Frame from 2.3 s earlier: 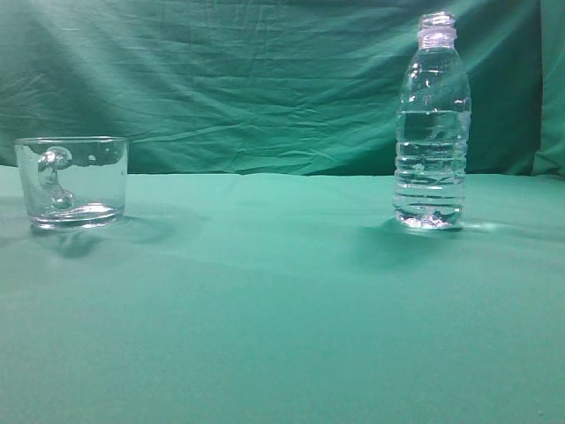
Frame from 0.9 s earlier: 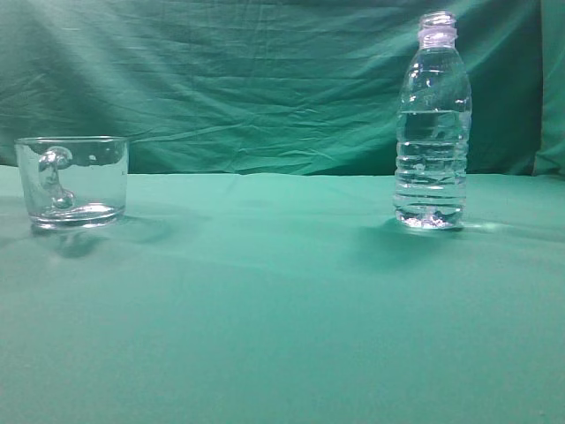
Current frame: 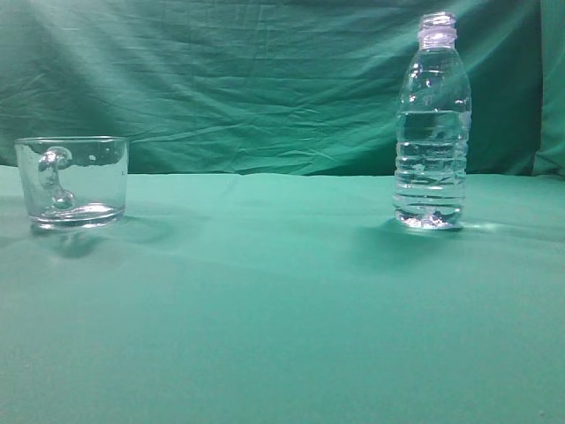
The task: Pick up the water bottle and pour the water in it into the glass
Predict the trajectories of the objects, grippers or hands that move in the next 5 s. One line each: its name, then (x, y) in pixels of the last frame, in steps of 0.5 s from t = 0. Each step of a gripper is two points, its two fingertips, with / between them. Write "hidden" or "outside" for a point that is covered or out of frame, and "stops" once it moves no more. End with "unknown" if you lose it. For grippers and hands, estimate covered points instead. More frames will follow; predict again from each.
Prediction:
clear plastic water bottle: (433, 124) (433, 124) (433, 124) (433, 124) (433, 124) (430, 124) (423, 117) (376, 66) (287, 58) (205, 80) (171, 84)
robot's right gripper: outside outside (498, 40)/(530, 43) (441, 122)/(508, 128) (397, 165)/(459, 174) (401, 158)/(443, 165) (410, 160)/(434, 163) (359, 77)/(380, 78) (283, 75)/(301, 69) (210, 115)/(225, 103) (182, 116)/(191, 99)

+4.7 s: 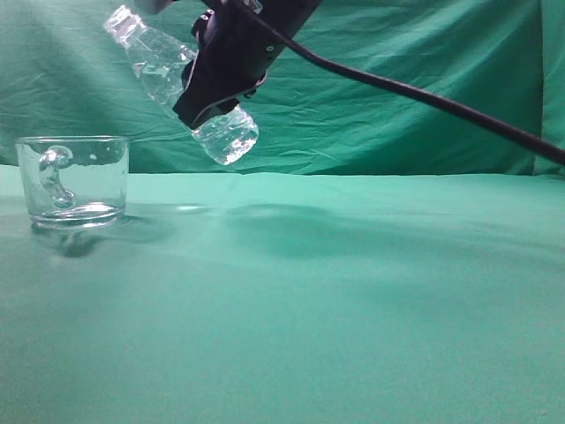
clear plastic water bottle: (182, 87) (168, 85) (171, 90) (175, 92) (181, 93) (185, 94) (181, 79) (177, 63) (173, 47) (295, 11) (437, 3)
robot's right gripper: (195, 121)/(208, 107) (185, 114)/(190, 95) (194, 115)/(194, 94) (199, 114)/(197, 92) (203, 112)/(199, 90) (207, 111)/(202, 90) (208, 111)/(203, 90) (207, 111)/(204, 90) (160, 84)/(181, 79) outside outside

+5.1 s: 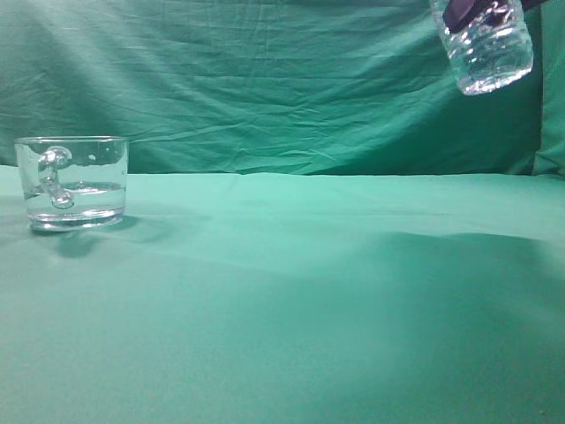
clear plastic water bottle: (472, 4) (449, 63) (397, 26) (420, 65) (437, 99) (437, 120) stops
robot's right gripper: (465, 13)/(489, 15) (441, 100)/(462, 100) (390, 46)/(408, 49) (438, 78)/(459, 78) (422, 140)/(443, 142) (410, 150)/(446, 155) (408, 80)/(462, 90) outside outside stops

